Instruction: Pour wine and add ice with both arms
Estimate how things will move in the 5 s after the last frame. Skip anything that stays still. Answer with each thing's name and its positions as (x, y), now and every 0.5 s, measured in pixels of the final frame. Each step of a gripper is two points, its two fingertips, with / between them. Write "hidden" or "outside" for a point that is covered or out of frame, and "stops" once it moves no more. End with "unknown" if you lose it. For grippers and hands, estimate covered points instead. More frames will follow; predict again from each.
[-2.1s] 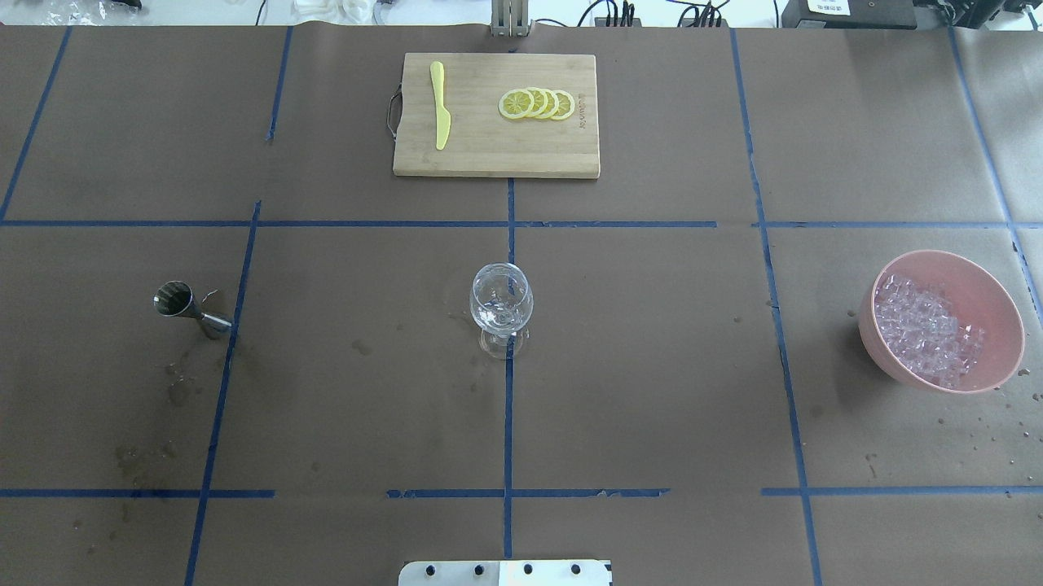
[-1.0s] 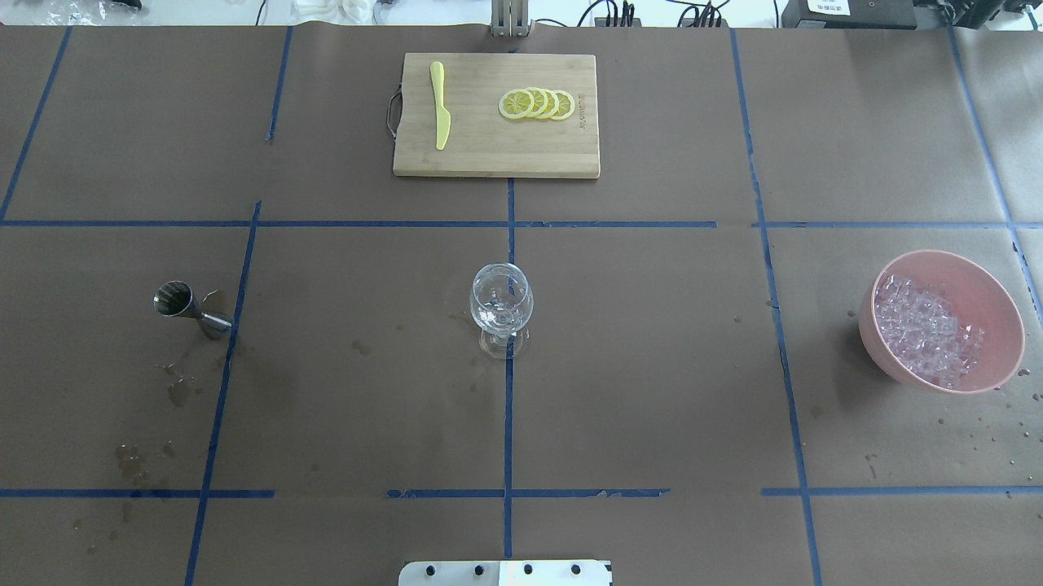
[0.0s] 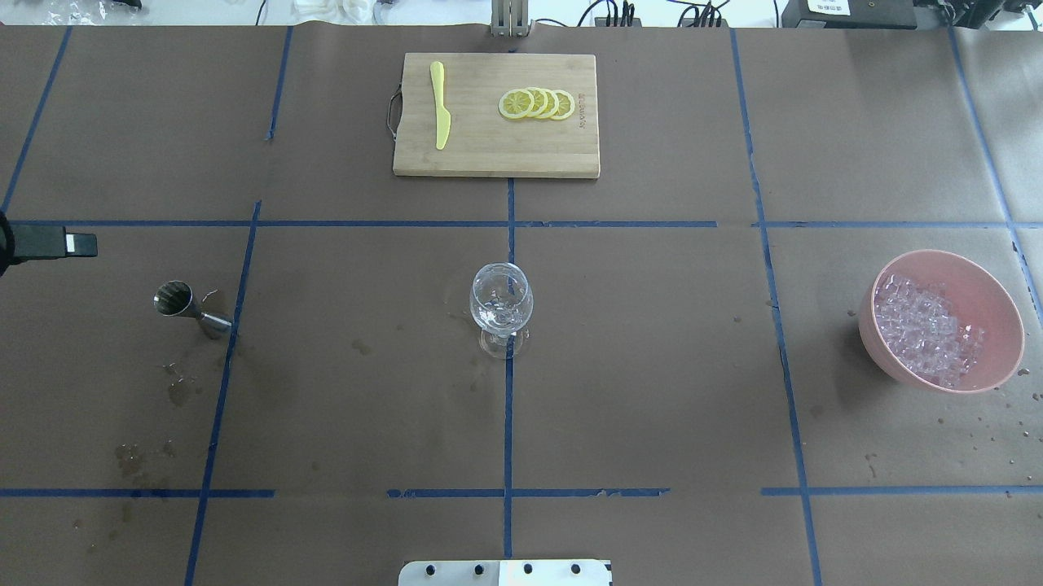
robot's left gripper: (27, 251)/(92, 247) (40, 281)/(108, 280) (73, 337)/(143, 329) (86, 372)/(159, 361) (126, 366)/(195, 358) (159, 362)/(224, 356) (159, 347)/(223, 339) (169, 326)/(228, 317) (178, 315)/(232, 305) (177, 300)/(216, 293) (190, 298)/(211, 294)
robot's right gripper: outside outside outside outside outside outside outside outside outside (1038, 192)/outside (1036, 192)/outside

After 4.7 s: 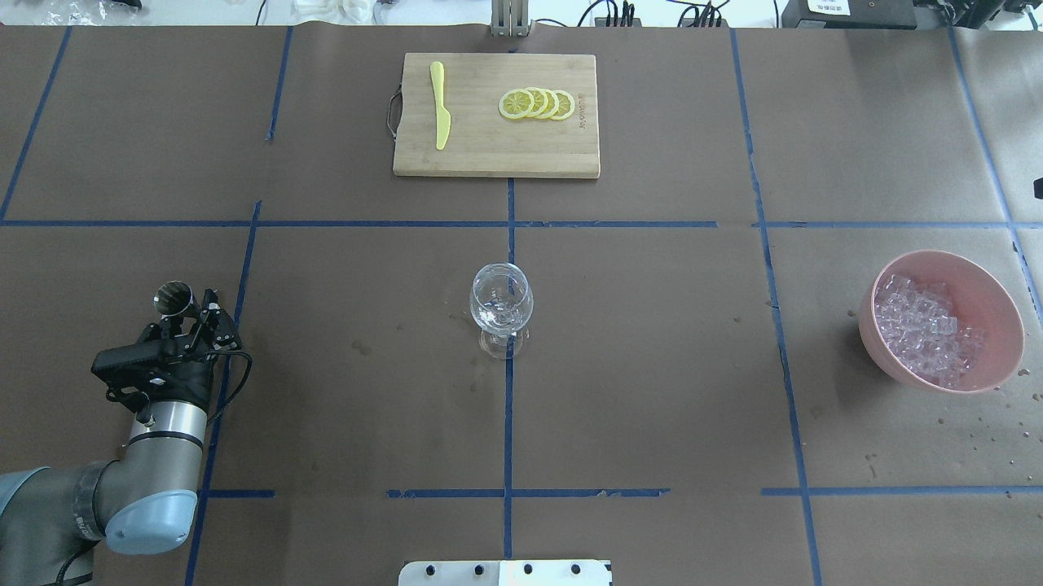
steel jigger: (194, 311) (193, 291) (192, 271) (191, 252) (222, 219) (258, 200) (295, 193) (331, 192) (373, 218) (414, 245) (435, 256)
robot's left gripper: (183, 298)/(212, 292) (195, 298)/(209, 295) (196, 276)/(210, 273) (200, 237)/(216, 235) (227, 201)/(244, 200) (265, 182)/(283, 184) (298, 182)/(316, 185) (326, 180)/(344, 185) (375, 209)/(392, 216) (417, 232)/(432, 242) (427, 233)/(439, 245)
robot's right gripper: (1037, 192)/outside (1036, 194)/outside (1036, 195)/outside (1036, 197)/outside (1023, 209)/outside (997, 218)/outside (977, 249)/(1041, 258) (971, 287)/(1037, 297) (961, 297)/(1026, 307) (954, 297)/(1019, 308) (951, 295)/(1015, 306)

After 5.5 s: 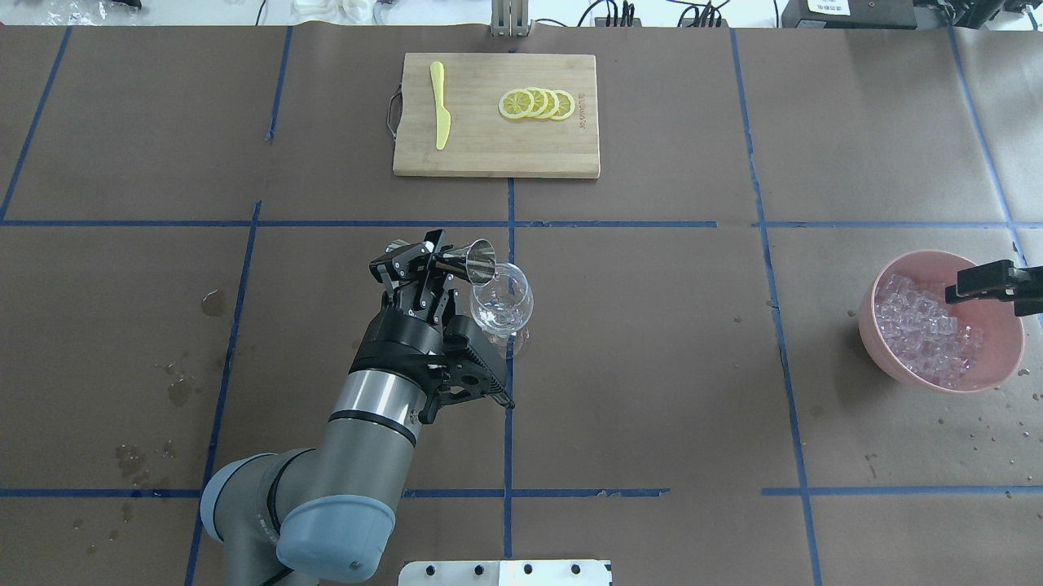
steel jigger: (442, 257) (437, 255) (429, 249) (425, 246) (420, 241) (400, 233) (361, 231) (320, 237) (280, 244) (256, 246) (246, 248)
robot's left gripper: (438, 232)/(446, 244) (436, 225)/(442, 238) (428, 214)/(430, 226) (427, 213)/(427, 225) (424, 206)/(426, 218) (397, 198)/(401, 210) (359, 197)/(365, 209) (309, 205)/(317, 216) (278, 210)/(287, 221) (253, 212)/(263, 223) (238, 215)/(251, 225)
robot's right gripper: (949, 297)/(1013, 308) (944, 302)/(1009, 312) (943, 303)/(1008, 313) (944, 304)/(1008, 314) (940, 308)/(1005, 317) (933, 318)/(999, 325) (924, 321)/(983, 326) (921, 318)/(963, 322) (927, 321)/(958, 324) (933, 325)/(951, 327) (934, 314)/(953, 315)

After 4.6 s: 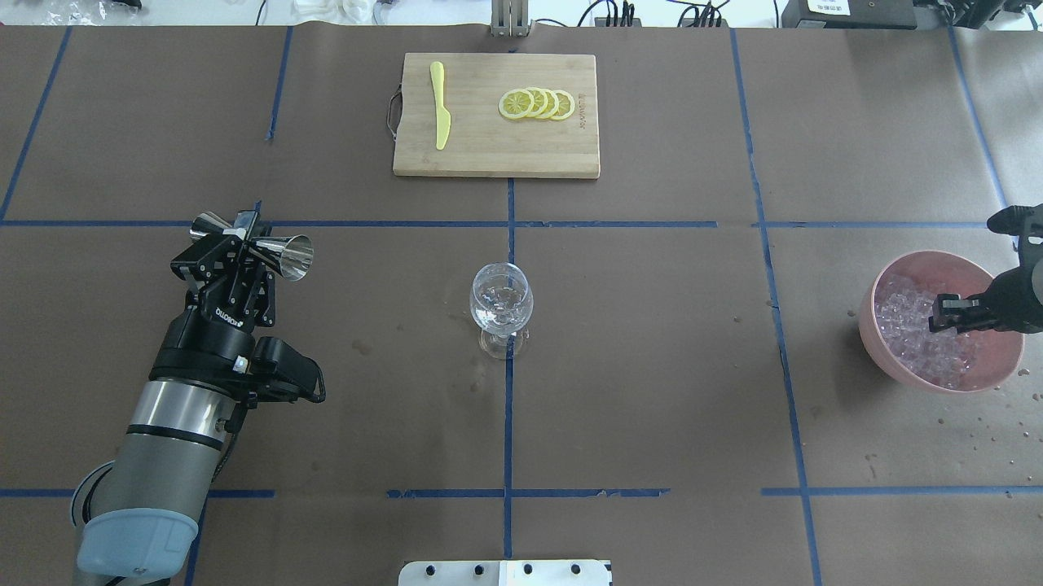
steel jigger: (253, 246) (245, 249) (233, 265) (221, 278) (210, 281) (201, 280) (192, 278) stops
clear ice cube: (939, 327) (943, 314) (945, 290) (946, 263) (911, 235) (857, 206) (804, 177) (769, 178) (747, 183) (737, 187) (727, 191)
robot's left gripper: (251, 212)/(261, 222) (237, 216)/(250, 226) (224, 233)/(241, 241) (218, 254)/(235, 260) (230, 277)/(246, 280) (221, 278)/(236, 280) (205, 269)/(219, 270) (197, 272)/(211, 272) (190, 267)/(208, 267) (175, 261)/(217, 263) (157, 263)/(219, 273)
robot's right gripper: (932, 324)/(951, 326) (935, 311)/(954, 312) (937, 283)/(955, 285) (942, 255)/(960, 258) (909, 210)/(926, 215) (845, 172)/(861, 178) (789, 163)/(806, 170) (756, 167)/(772, 175) (732, 171)/(748, 178) (726, 175)/(743, 182) (712, 179)/(729, 186)

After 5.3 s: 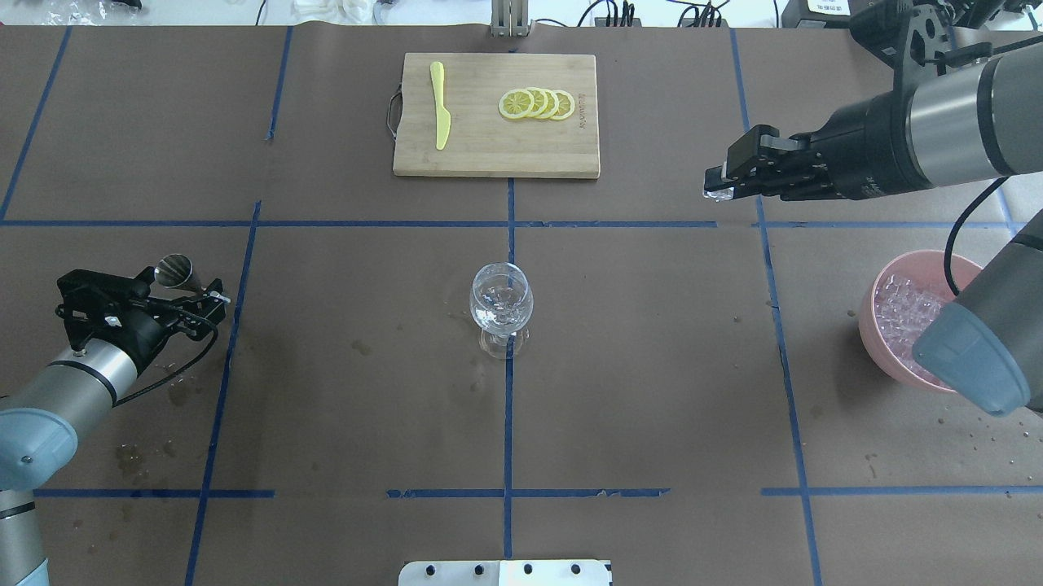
clear ice cube: (719, 194) (683, 219) (645, 244) (566, 268) (516, 285) (502, 287) (499, 292) (500, 304) stops
robot's left gripper: (157, 273)/(219, 285) (152, 309)/(214, 322) (155, 346)/(219, 359) (141, 346)/(208, 357) (104, 308)/(174, 320) (96, 303)/(167, 314) (81, 290)/(154, 303) (47, 264)/(122, 280) outside/(38, 231) outside outside
robot's right gripper: (706, 183)/(723, 189) (692, 195)/(709, 201) (635, 234)/(652, 239) (552, 261)/(572, 265) (508, 280)/(529, 283) (499, 278)/(519, 281) (487, 269)/(528, 276) (492, 254)/(563, 267) (580, 219)/(652, 220) (751, 175)/(820, 156) (902, 151)/(965, 133)

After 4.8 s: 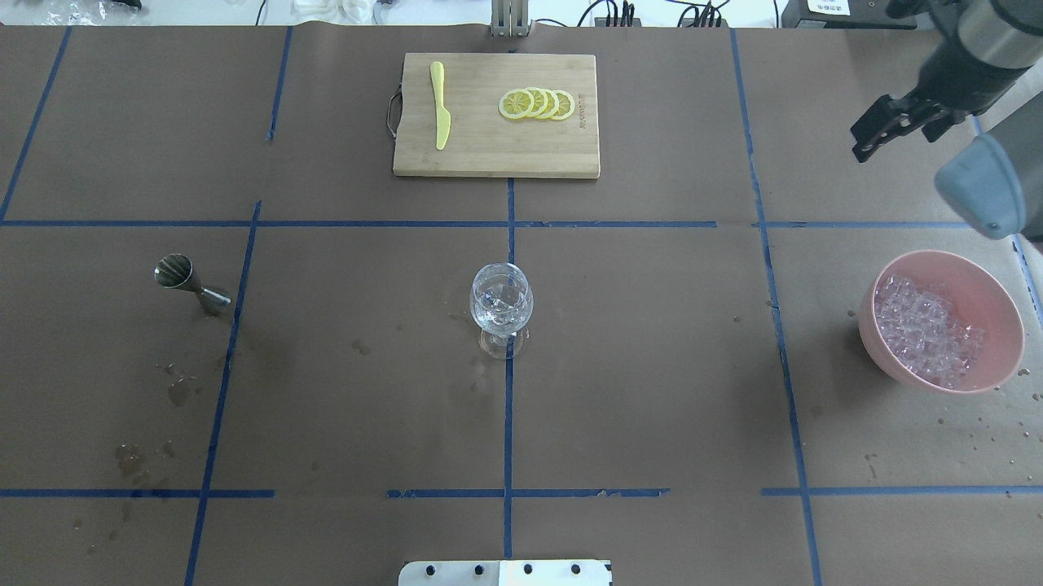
robot's right gripper: (856, 157)/(921, 138) (1013, 143)/outside outside outside outside outside outside outside outside stops

